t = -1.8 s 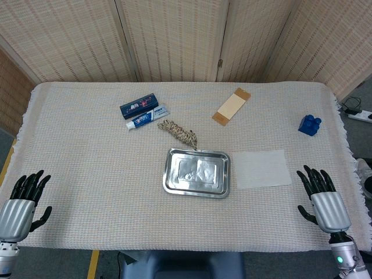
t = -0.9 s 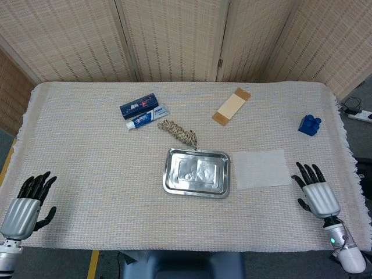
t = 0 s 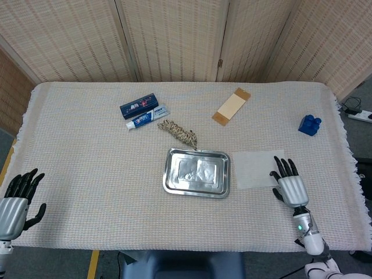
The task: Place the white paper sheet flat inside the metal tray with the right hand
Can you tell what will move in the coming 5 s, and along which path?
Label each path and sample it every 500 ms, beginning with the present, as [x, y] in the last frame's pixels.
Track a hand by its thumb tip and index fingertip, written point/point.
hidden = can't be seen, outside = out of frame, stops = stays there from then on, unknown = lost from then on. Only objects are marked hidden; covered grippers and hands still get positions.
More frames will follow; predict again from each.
white paper sheet: [262, 169] [261, 168] [260, 159] [228, 155] [195, 164] [184, 174] [185, 177] [195, 182] [200, 184] stops
left robot hand: [44, 205]/[44, 174] [42, 203]/[41, 173] [43, 204]/[42, 174] [40, 204]/[38, 173] [35, 206]/[32, 174] [33, 207]/[29, 175] stops
right robot hand: [274, 189]/[271, 174] [271, 184]/[269, 176] [270, 168]/[270, 163] [241, 160]/[240, 155] [208, 172]/[207, 167] [196, 185]/[192, 175] [198, 189]/[190, 170] [208, 192]/[197, 168] [214, 199]/[202, 172] [215, 205]/[200, 177] [212, 207]/[196, 181]

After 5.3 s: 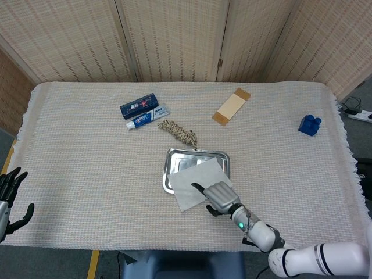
white paper sheet: [200, 184] [200, 184] [201, 178] [201, 174] [201, 171] [201, 171] [201, 171] [199, 172] [196, 173] stops
right robot hand: [208, 206]/[192, 184] [203, 205]/[190, 189] [201, 202]/[190, 186] [199, 196]/[189, 181] [197, 192]/[188, 176] [224, 190]/[215, 173] [234, 193]/[224, 176] [231, 197]/[222, 181] [226, 202]/[215, 186] [224, 203]/[214, 188] [227, 202]/[216, 186]

